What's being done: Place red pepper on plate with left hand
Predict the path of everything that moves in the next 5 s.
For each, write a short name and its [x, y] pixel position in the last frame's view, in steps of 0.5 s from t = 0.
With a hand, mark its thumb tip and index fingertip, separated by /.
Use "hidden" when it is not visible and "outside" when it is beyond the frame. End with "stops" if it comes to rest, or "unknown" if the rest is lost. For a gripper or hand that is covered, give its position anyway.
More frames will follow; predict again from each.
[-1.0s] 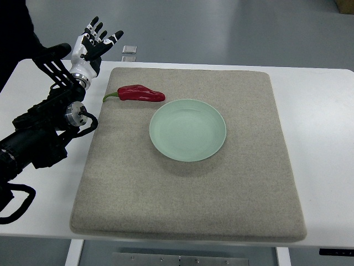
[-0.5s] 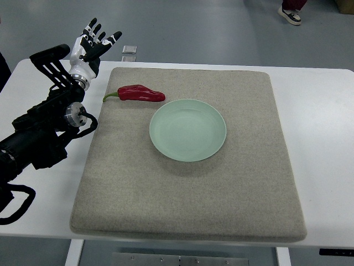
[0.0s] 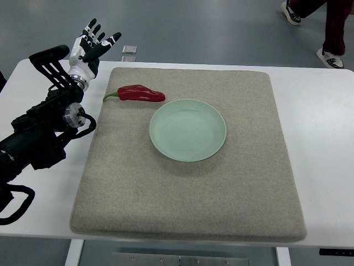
left robot hand: [120, 34]/[95, 19] [118, 34]/[93, 19] [118, 34]/[93, 19] [117, 35]/[91, 19] [124, 38]/[101, 5] [142, 66]/[137, 23] [141, 88]/[150, 51] [138, 97]/[150, 65] [136, 99]/[149, 70] [136, 99]/[148, 74] [137, 99]/[147, 78]

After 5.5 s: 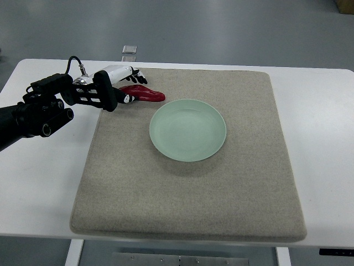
red pepper: [138, 94] [138, 94] [138, 94] [143, 86] [175, 86] [197, 109] [201, 123] [198, 131] [196, 126] stops
left robot hand: [137, 99]/[147, 83] [138, 98]/[145, 85] [139, 98]/[145, 87] [143, 91]/[149, 79] [174, 90]/[181, 78] [196, 113]/[206, 103] [200, 126]/[211, 117] [196, 134]/[208, 125] [193, 134]/[221, 103] [166, 97]/[174, 71] [139, 61]/[127, 39]

